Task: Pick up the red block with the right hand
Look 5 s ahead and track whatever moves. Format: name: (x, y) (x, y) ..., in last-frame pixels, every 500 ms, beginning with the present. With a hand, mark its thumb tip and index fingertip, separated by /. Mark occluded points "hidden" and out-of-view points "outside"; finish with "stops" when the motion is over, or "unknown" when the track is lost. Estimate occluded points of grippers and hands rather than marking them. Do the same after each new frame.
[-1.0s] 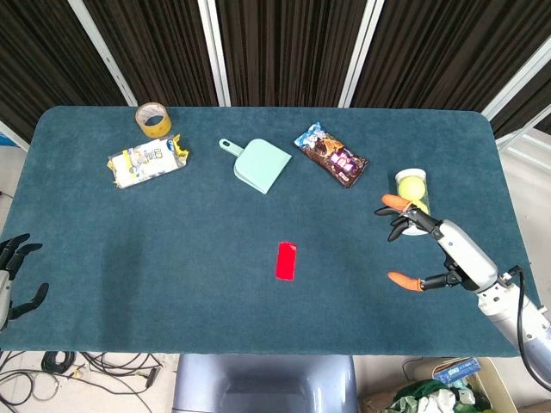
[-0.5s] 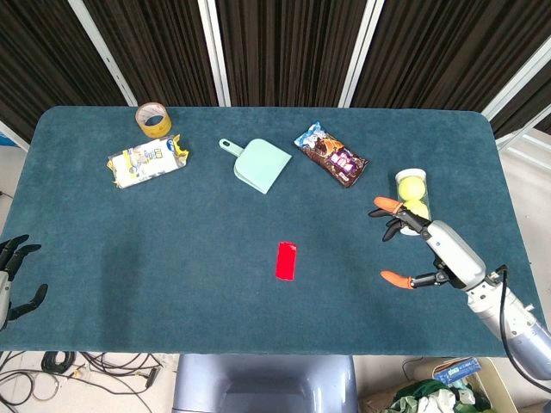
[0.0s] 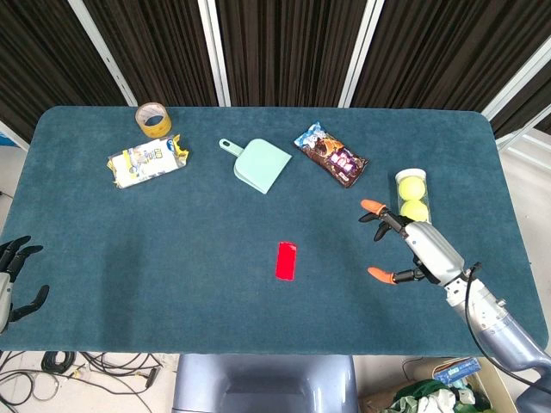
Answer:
right robot hand: (368, 269)/(362, 203) (350, 253)/(343, 203) (318, 249)/(313, 231) (301, 252)/(300, 241) (296, 250)/(296, 240) (294, 250)/(294, 241) (293, 250)/(294, 242) (291, 252)/(291, 245) (289, 251)/(290, 246) (287, 251)/(288, 247) (279, 258)/(280, 255)

